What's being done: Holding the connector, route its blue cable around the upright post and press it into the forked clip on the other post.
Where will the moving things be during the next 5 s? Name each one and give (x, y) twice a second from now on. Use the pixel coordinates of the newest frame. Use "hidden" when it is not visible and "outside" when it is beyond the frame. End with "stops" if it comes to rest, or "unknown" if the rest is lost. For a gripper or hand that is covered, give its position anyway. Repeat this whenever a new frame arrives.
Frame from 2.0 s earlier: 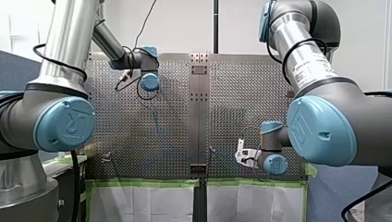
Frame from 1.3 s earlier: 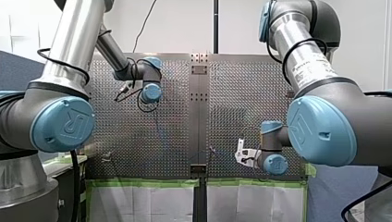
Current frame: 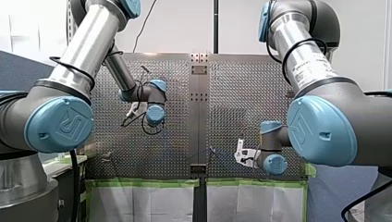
robot's left gripper: (154, 122) (156, 129) (160, 139) (168, 149) (170, 153) (175, 154) (182, 156) (181, 158) (189, 159) (195, 155) (198, 153)

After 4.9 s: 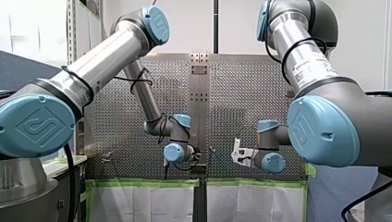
robot's right gripper: (247, 155) (244, 154) (242, 153) (242, 159) (245, 160) (243, 160) (241, 160) (241, 160) (244, 158) (244, 158) (246, 164)

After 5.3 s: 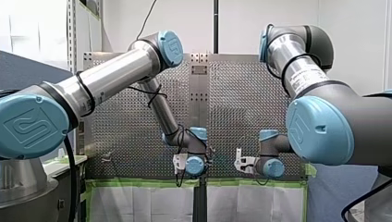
robot's left gripper: (201, 157) (202, 156) (203, 154) (203, 153) (204, 150) (202, 150) (202, 155) (202, 162) (202, 154) (208, 157) (210, 155)
robot's right gripper: (248, 162) (248, 159) (248, 156) (248, 154) (248, 150) (249, 150) (249, 152) (250, 154) stops

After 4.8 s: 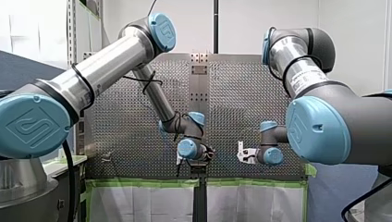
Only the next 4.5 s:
robot's left gripper: (210, 155) (211, 155) (208, 148) (202, 143) (195, 138) (188, 134) (180, 131) (171, 123) (171, 108) (175, 103)
robot's right gripper: (250, 155) (249, 155) (249, 156) (249, 155) (249, 156) (249, 155) (249, 155) (248, 155) (251, 149) (248, 136)

